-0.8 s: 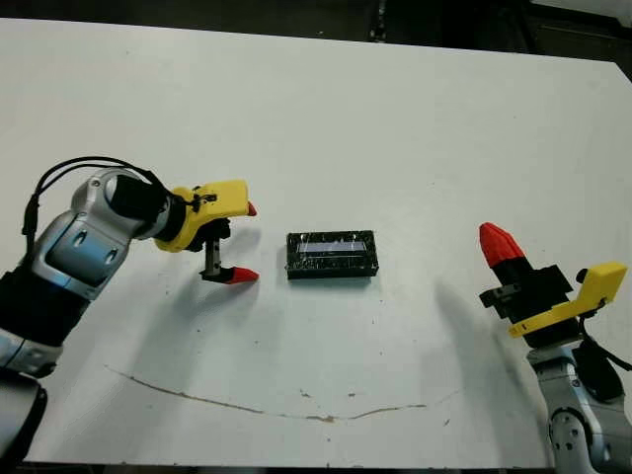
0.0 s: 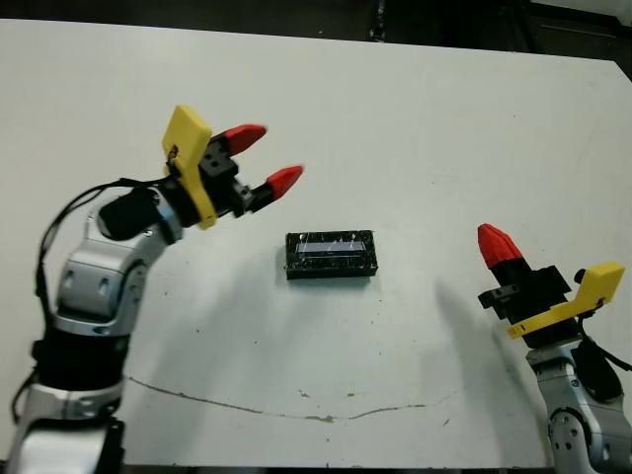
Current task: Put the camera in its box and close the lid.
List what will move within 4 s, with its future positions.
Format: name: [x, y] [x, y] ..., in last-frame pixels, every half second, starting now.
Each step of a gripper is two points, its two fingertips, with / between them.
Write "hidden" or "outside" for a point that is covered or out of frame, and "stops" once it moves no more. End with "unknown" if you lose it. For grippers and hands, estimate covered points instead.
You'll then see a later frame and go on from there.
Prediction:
left gripper: [267, 128]/[303, 168] [343, 153]/[358, 174] [350, 196]/[357, 207] [355, 230]/[356, 234] [356, 230]/[357, 235] [344, 229]/[345, 233] [292, 215]/[295, 219] [221, 195]/[227, 198] [165, 179]/[173, 182]
right gripper: [479, 227]/[486, 224] [480, 226]/[487, 223] [480, 226]/[487, 223] [480, 225]/[487, 222] [479, 226]/[486, 223] [478, 228]/[484, 225] [478, 223]/[485, 220] [481, 212]/[488, 210] [483, 203]/[491, 201]

